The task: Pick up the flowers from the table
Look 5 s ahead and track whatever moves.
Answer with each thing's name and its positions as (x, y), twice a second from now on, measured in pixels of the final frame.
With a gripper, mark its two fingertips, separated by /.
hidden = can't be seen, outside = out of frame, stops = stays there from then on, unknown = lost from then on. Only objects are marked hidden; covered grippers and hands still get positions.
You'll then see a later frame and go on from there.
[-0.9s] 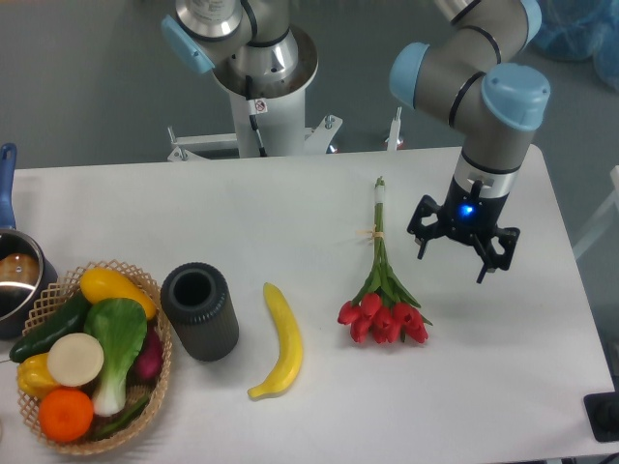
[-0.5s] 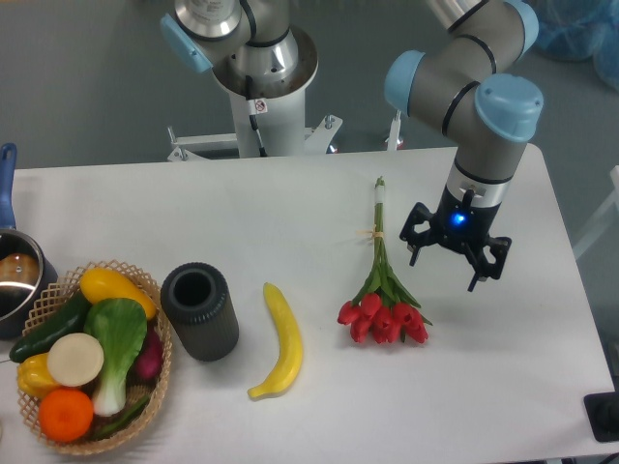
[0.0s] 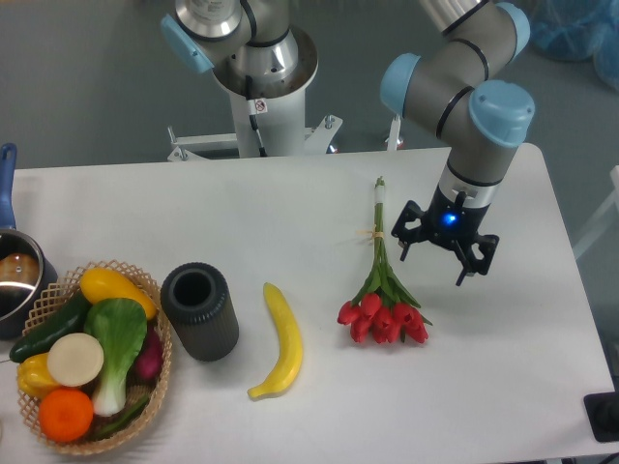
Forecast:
bouquet of red tulips: (383, 285) (383, 285) (383, 285) (383, 285) (381, 285) (379, 285) (379, 285) (380, 284) (382, 283) (387, 276) (389, 268)
gripper: (458, 281)/(407, 258) (442, 276)/(393, 255) (427, 274)/(380, 252) (416, 280)/(372, 258) (405, 286)/(362, 264) (400, 288)/(357, 265) (389, 287)/(362, 272) (385, 281)/(368, 272) (388, 275)/(371, 266) (395, 270)/(374, 261) (385, 277)/(360, 264)

